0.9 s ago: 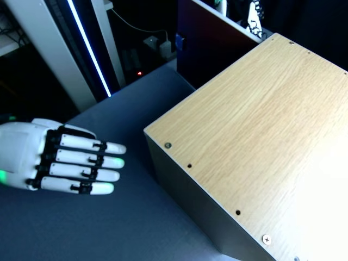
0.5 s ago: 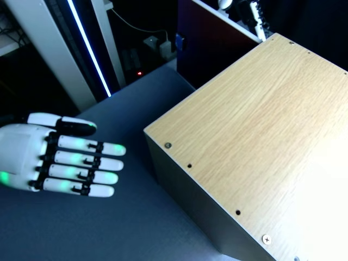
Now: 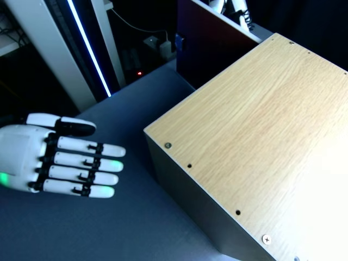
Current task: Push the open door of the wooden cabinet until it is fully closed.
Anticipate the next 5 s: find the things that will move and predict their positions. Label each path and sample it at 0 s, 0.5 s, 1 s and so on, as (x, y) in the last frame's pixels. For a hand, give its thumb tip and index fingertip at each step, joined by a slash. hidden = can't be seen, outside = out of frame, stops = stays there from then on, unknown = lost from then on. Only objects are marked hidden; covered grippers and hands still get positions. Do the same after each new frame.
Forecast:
reddish-brown cabinet door: (213, 59) (208, 61) (199, 67) (190, 77) (189, 82) (188, 90) (188, 95) hidden hidden hidden hidden
right white robot hand: (214, 14)/(247, 36) (207, 20)/(235, 48) (200, 28)/(223, 58) (190, 38)/(215, 66) (181, 44)/(208, 71) (181, 54)/(208, 78) (183, 63)/(209, 84) (188, 67)/(214, 84) (186, 56)/(212, 76) (196, 34)/(222, 69) (224, 11)/(259, 46)

